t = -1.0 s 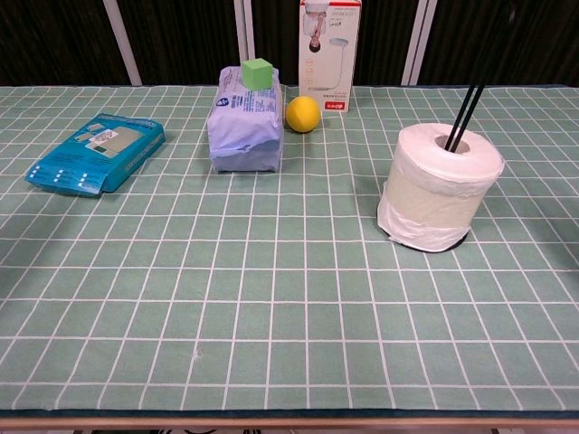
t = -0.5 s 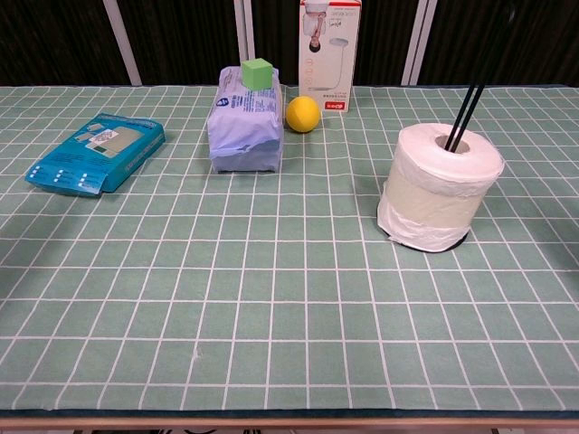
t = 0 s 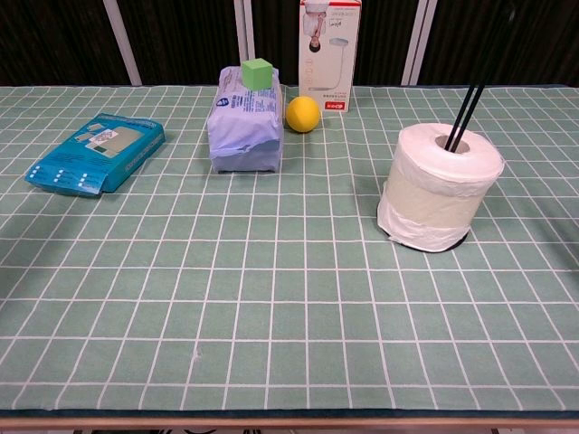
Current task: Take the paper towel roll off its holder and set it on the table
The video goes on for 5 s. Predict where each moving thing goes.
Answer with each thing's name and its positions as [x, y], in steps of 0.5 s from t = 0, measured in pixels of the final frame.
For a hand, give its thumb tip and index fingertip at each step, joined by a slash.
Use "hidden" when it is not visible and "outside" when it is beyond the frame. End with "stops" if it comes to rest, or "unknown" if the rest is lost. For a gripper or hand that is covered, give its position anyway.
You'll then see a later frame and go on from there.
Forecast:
white paper towel roll: [437, 187] [437, 187] [437, 187] [437, 187] [429, 187] [418, 184] [413, 175] [418, 147] [434, 92] hidden hidden
black wire paper towel holder: [446, 157] [446, 157] [446, 157] [446, 157] [441, 157] [432, 155] [424, 150] [419, 148] stops
black five-fingered robot hand: outside outside [497, 235]/[511, 163] [463, 221]/[481, 153] [427, 209]/[449, 150] [407, 205]/[428, 152] [400, 195]/[420, 146] [406, 165]/[428, 117] [424, 111]/[449, 59] outside outside

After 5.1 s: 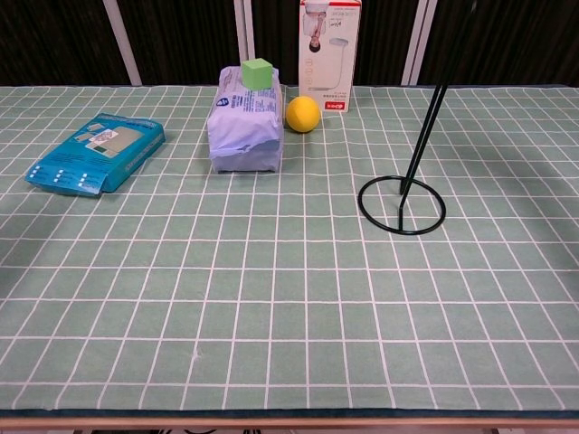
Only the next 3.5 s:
white paper towel roll: hidden [577, 176] [534, 205] [499, 231] [487, 256] [491, 259] stops
black five-fingered robot hand: outside outside [526, 237]/[542, 176] [492, 261]/[514, 196] [483, 293]/[517, 212] [577, 212]/[570, 137] outside outside

